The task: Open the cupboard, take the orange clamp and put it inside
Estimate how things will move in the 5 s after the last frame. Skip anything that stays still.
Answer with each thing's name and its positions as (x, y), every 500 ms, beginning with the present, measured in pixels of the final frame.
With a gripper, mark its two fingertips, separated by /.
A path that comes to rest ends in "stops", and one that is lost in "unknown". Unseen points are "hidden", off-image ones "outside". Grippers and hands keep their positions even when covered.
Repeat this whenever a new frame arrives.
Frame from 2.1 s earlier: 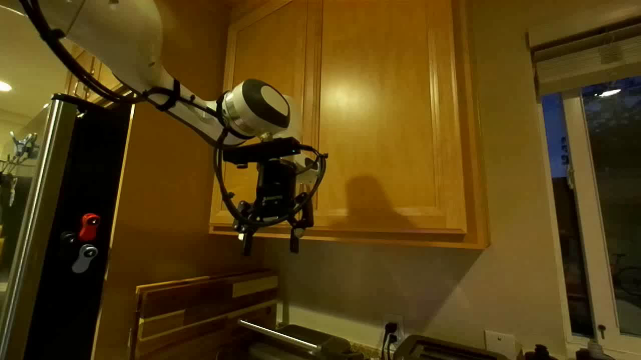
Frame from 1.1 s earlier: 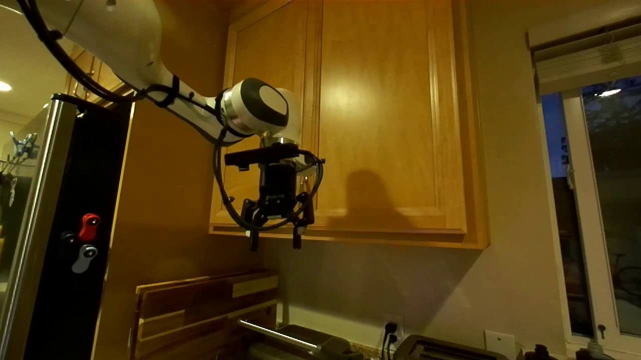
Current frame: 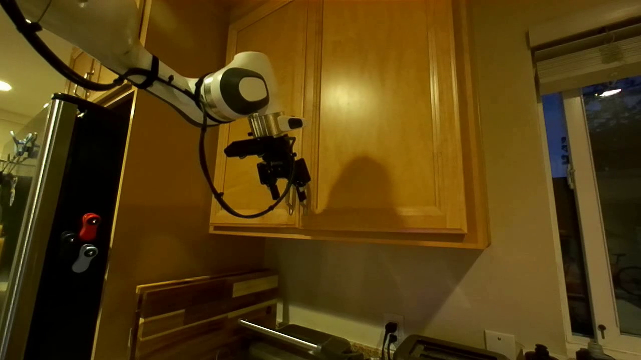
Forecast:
gripper: (302, 201)/(278, 200) (302, 201)/(277, 200) (310, 194)/(286, 193) (313, 196)/(296, 195) (304, 197)/(299, 197) (303, 197)/(299, 197) (313, 201)/(299, 200) (310, 200)/(300, 200) (307, 200)/(302, 200) (306, 200)/(302, 200) (296, 197)/(292, 197)

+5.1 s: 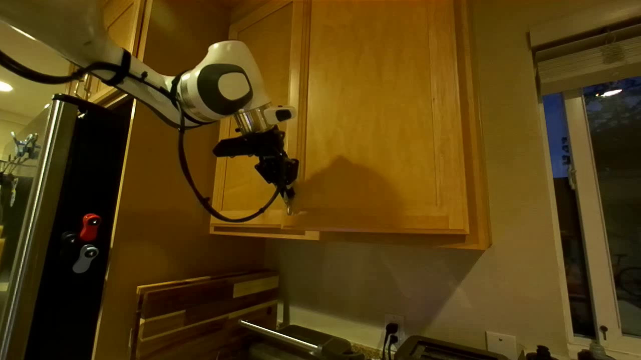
wooden cupboard door with metal handle: (375, 116) (366, 116) (366, 116) (366, 116) (366, 116) (364, 116) (362, 116) (363, 116) (368, 116) stops
gripper: (292, 196)/(287, 196) (279, 193)/(275, 193) (279, 196)/(275, 196) (279, 196)/(275, 196) (280, 196)/(274, 195) (274, 195)/(271, 195) (268, 190)/(265, 190) (235, 194)/(227, 196) (225, 183)/(212, 191) (243, 186)/(235, 195) (257, 180)/(253, 188)

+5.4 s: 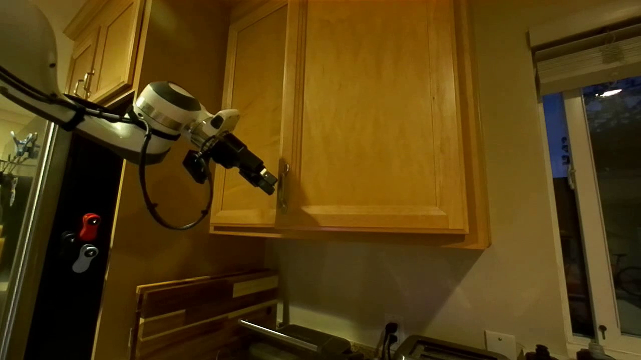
wooden cupboard door with metal handle: (372, 116) (373, 116) (373, 116) (368, 116) (363, 116) (370, 116) (396, 116) (446, 117) (494, 118) (521, 121) (521, 121)
gripper: (274, 183)/(272, 192) (288, 191)/(283, 198) (297, 189)/(291, 198) (291, 196)/(288, 206) (268, 182)/(277, 201) (252, 165)/(273, 194) (242, 170)/(253, 195) (247, 200)/(238, 211) (234, 227)/(212, 231) (232, 228)/(207, 232) (206, 225)/(173, 228)

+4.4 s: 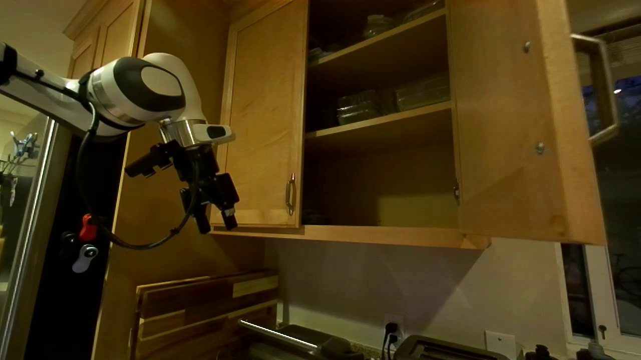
wooden cupboard door with metal handle: (522, 121) (518, 121) (534, 122) (538, 122) stops
gripper: (232, 228)/(208, 232) (213, 227)/(182, 230) (184, 216)/(146, 219) (154, 221)/(113, 223) (153, 221)/(112, 222) (135, 216)/(93, 220) (114, 214)/(79, 219) (100, 212)/(70, 218) (94, 216)/(73, 221) (100, 215)/(81, 223) (99, 220)/(91, 225)

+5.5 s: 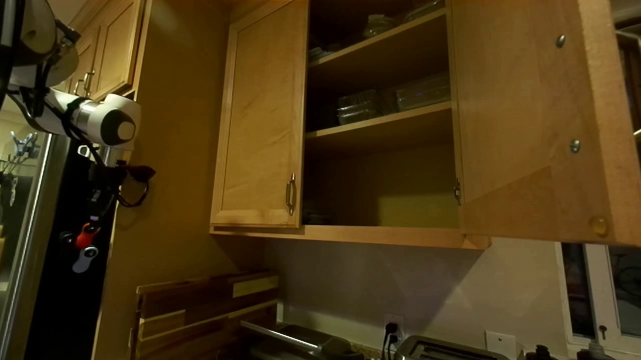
orange clamp: (86, 236) (86, 237) (106, 223) (128, 209) (153, 198) (187, 200) (204, 200) (209, 197) (219, 196) (254, 192) (289, 193)
gripper: (96, 226)/(95, 226) (96, 227)/(95, 227) (109, 204)/(108, 205) (123, 188)/(122, 188) (154, 190)/(153, 190) (190, 191)/(188, 192) (202, 191)/(200, 191) (203, 188)/(201, 188) (205, 189)/(203, 189) (249, 181)/(247, 181) (283, 184)/(281, 185)

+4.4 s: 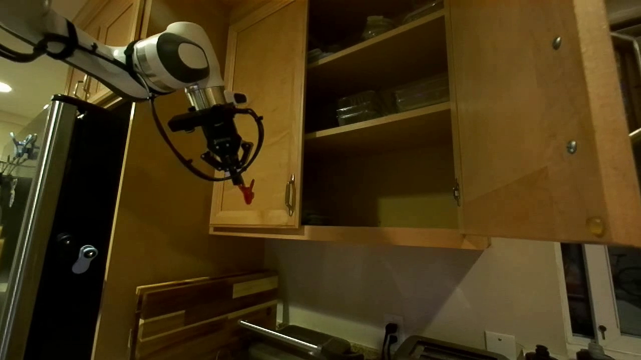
orange clamp: (247, 192) (282, 193) (301, 198) (312, 205) (323, 211) (333, 212) (332, 215) stops
gripper: (240, 183)/(238, 183) (277, 182)/(275, 182) (301, 191)/(299, 191) (310, 199)/(308, 200) (319, 205)/(318, 205) (329, 204)/(327, 205) (331, 201)/(329, 201) (334, 200)/(327, 201) (339, 197)/(319, 199) (330, 180)/(304, 185) (296, 190)/(267, 195)

